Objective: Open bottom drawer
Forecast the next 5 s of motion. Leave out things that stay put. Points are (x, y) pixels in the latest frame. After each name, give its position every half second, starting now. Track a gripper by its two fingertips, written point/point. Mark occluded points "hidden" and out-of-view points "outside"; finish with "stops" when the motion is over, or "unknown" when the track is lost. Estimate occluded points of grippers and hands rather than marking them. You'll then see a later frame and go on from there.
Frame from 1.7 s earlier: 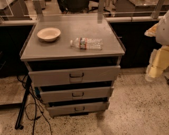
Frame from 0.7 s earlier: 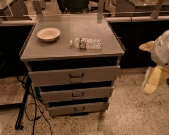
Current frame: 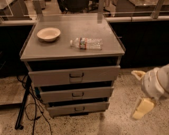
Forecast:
robot gripper with yellow fingers: (132, 72)/(134, 118) (130, 84)/(131, 131) (125, 92)/(126, 134) (116, 89)/(116, 127) (110, 86)/(109, 117) (107, 85)/(104, 111) (105, 91)/(102, 117) (103, 97)/(100, 123) (102, 102)/(99, 128) (101, 104)/(98, 129) (100, 98)/(97, 121)

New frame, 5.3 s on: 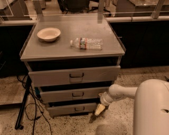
robot gripper with yellow fingers: (99, 94)/(96, 115) (97, 94)/(95, 117) (95, 97)/(94, 120) (97, 101)/(96, 124) (99, 105)/(98, 129) (98, 104)/(97, 128) (96, 102)/(95, 124) (96, 105)/(94, 127) (96, 106)/(94, 128) (95, 102)/(93, 124) (95, 101)/(93, 123)

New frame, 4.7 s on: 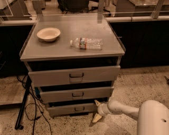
robot gripper with yellow fingers: (95, 100)/(93, 122) (95, 101)/(93, 123) (96, 102)/(93, 123) (94, 103)/(92, 125) (93, 104)/(91, 126) (91, 102)/(90, 123) (90, 99)/(89, 120) (89, 99)/(88, 119) (89, 99)/(88, 117) (89, 100)/(87, 116) (91, 100)/(89, 119)

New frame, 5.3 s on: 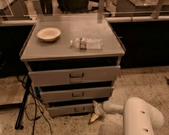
grey drawer with black handle: (78, 108) (78, 108) (78, 109) (78, 109) (78, 110) (78, 111) (79, 112) (78, 113) stops
robot gripper with yellow fingers: (93, 101)/(91, 122) (93, 101)/(91, 121) (92, 101)/(91, 121) (92, 102)/(89, 117) (92, 104)/(90, 114) (92, 107)/(91, 113) (92, 108)/(91, 114) (92, 110)/(91, 116) (92, 110)/(91, 116) (94, 107)/(92, 122) (93, 111)/(92, 117)

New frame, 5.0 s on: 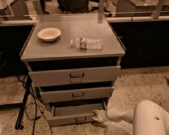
robot gripper with yellow fingers: (93, 111)/(92, 117) (93, 114)/(92, 120) (93, 114)/(92, 119) (93, 113)/(92, 118) (93, 112)/(92, 117) (93, 111)/(92, 118) (94, 109)/(92, 119) (94, 109)/(92, 119) (94, 111)/(93, 117) (95, 115)/(94, 120) (95, 117)/(95, 123)

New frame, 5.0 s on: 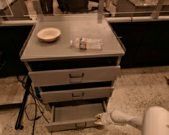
robot gripper with yellow fingers: (95, 117)/(95, 123) (95, 116)/(95, 122) (95, 116)/(95, 122) (95, 113)/(94, 125) (95, 116)/(95, 122) (96, 118)/(95, 124) (96, 119)/(95, 126) (96, 121)/(96, 127) (97, 122)/(96, 128) (98, 119)/(96, 131) (99, 116)/(97, 133)

